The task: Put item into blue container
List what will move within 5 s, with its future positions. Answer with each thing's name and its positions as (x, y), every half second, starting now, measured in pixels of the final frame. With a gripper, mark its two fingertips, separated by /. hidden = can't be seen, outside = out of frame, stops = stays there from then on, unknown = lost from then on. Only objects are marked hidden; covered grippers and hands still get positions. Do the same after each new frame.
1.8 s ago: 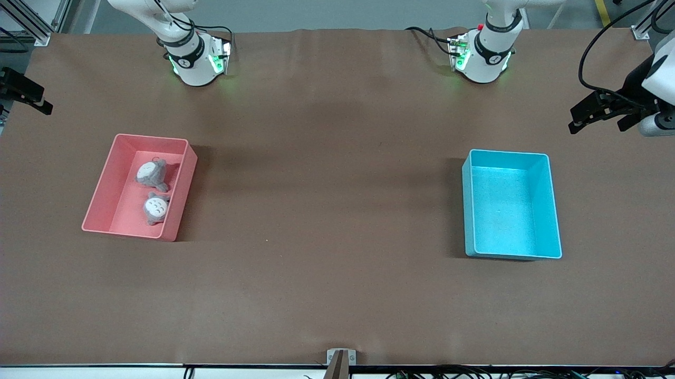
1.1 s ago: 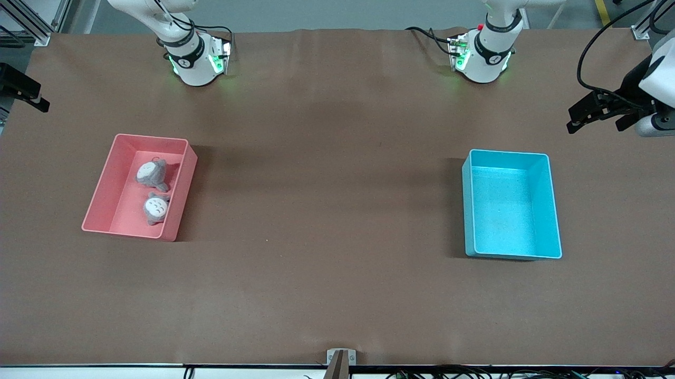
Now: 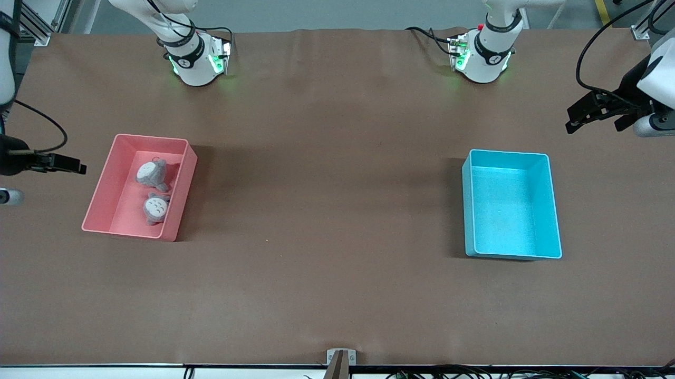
gray plush toy: (153, 174) (153, 174) (153, 174) (153, 174) (154, 173) (157, 172) (158, 172) (158, 170) (142, 171) (175, 173) (236, 175)
robot's right gripper: (49, 169)/(84, 170) (90, 171)/(119, 175) (120, 171)/(146, 176) (132, 174)/(157, 179) (139, 175)/(163, 180) (146, 174)/(162, 177) (151, 174)/(159, 176) (153, 172)/(159, 174) (139, 176)/(146, 177) (128, 174)/(135, 177) (236, 176)/(242, 181)

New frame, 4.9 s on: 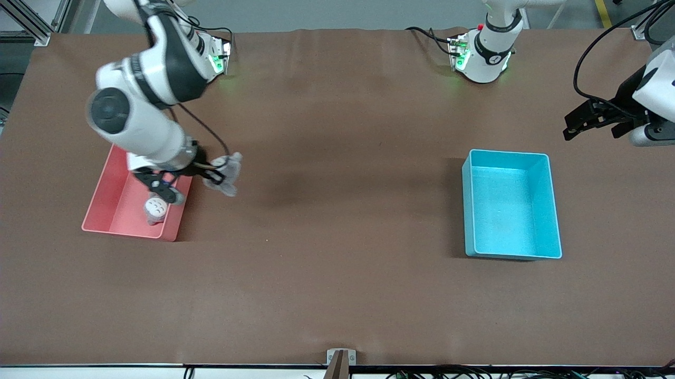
gray plush toy: (223, 174) (323, 184) (333, 195) (330, 202) (328, 207) stops
robot's left gripper: (567, 137)/(611, 134) (568, 137)/(612, 135) (568, 139)/(613, 136) (567, 143)/(611, 140) (567, 143)/(611, 141) (567, 143)/(611, 140) (566, 143)/(611, 140) (498, 171)/(538, 167) (373, 196)/(403, 185) (334, 215)/(353, 196) (321, 213)/(337, 193)
robot's right gripper: (219, 175)/(226, 179) (315, 182)/(320, 187) (327, 190)/(334, 197) (313, 191)/(333, 210) (248, 203)/(274, 220) (145, 200)/(174, 208) (119, 194)/(147, 200) (112, 189)/(140, 195) (135, 192)/(160, 199) (136, 203)/(161, 208) (137, 210)/(162, 215)

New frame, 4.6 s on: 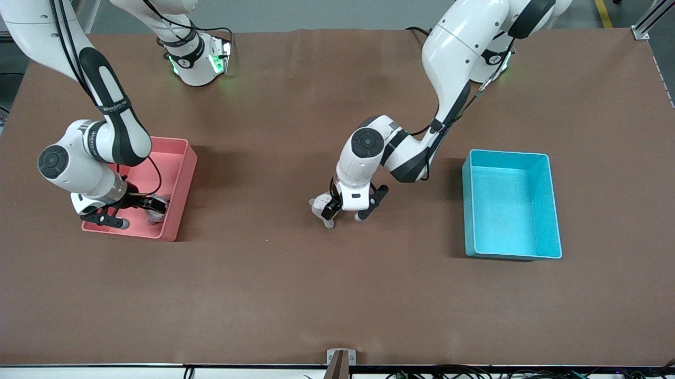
gray plush toy: (328, 207) (328, 207) (333, 211) (378, 227) (431, 235) (499, 226) (537, 219) (530, 216) (525, 232) stops
gray plush toy: (156, 208) (156, 208) (155, 209) (154, 209) (154, 208) (145, 201) (141, 185) (231, 181) (301, 181) (322, 192) (317, 203)
robot's left gripper: (329, 216)/(346, 197) (321, 212)/(337, 193) (330, 214)/(338, 205) (359, 225)/(364, 220) (432, 236)/(438, 231) (504, 225)/(512, 222) (542, 217)/(550, 215) (529, 217)/(537, 215) (508, 216)/(537, 208) (461, 205)/(489, 193) (399, 211)/(423, 195)
robot's right gripper: (137, 206)/(162, 211) (137, 211)/(162, 216) (139, 212)/(163, 217) (144, 213)/(162, 217) (150, 215)/(157, 216) (139, 208)/(144, 209) (128, 192)/(134, 194) (224, 186)/(229, 189) (304, 178)/(308, 182) (317, 194)/(321, 198) (307, 196)/(322, 209)

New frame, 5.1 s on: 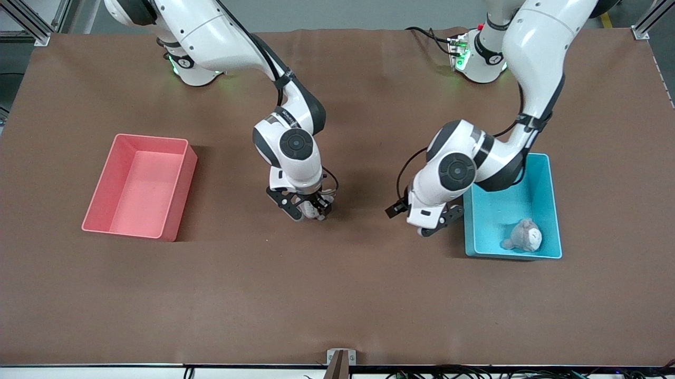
gray plush toy: (315, 204) (313, 202) (312, 202) (310, 201) (311, 203) (341, 225) (413, 233) (491, 210) (528, 188) (522, 181) (518, 191)
robot's left gripper: (392, 212)/(416, 196) (351, 216)/(372, 199) (308, 214)/(325, 196) (304, 210)/(319, 193) (306, 205)/(313, 199) (339, 229)/(345, 223) (411, 231)/(419, 227) (498, 211)/(507, 210) (528, 187)/(536, 186) (515, 182)/(531, 179) (519, 190)/(550, 184)
robot's right gripper: (304, 196)/(321, 212) (239, 203)/(267, 218) (134, 206)/(169, 211) (74, 190)/(111, 192) (49, 174)/(89, 176) (27, 168)/(69, 170) (16, 164)/(59, 167) (27, 159)/(69, 161) (33, 158)/(75, 159) (23, 140)/(66, 142) (18, 124)/(62, 126)

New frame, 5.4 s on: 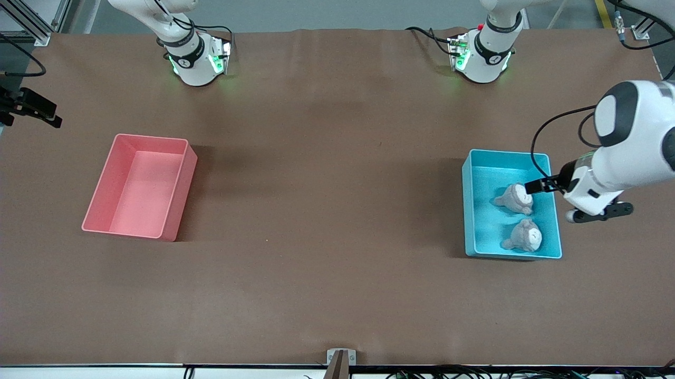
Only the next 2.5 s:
robot's left gripper: (529, 191)/(562, 185) (570, 191)/(609, 184) (577, 135)/(623, 129) (584, 117)/(631, 112) (571, 116)/(619, 112) (562, 115)/(607, 112)
robot's right gripper: (14, 122)/(59, 124) (12, 117)/(57, 118) (21, 112)/(64, 112) stops

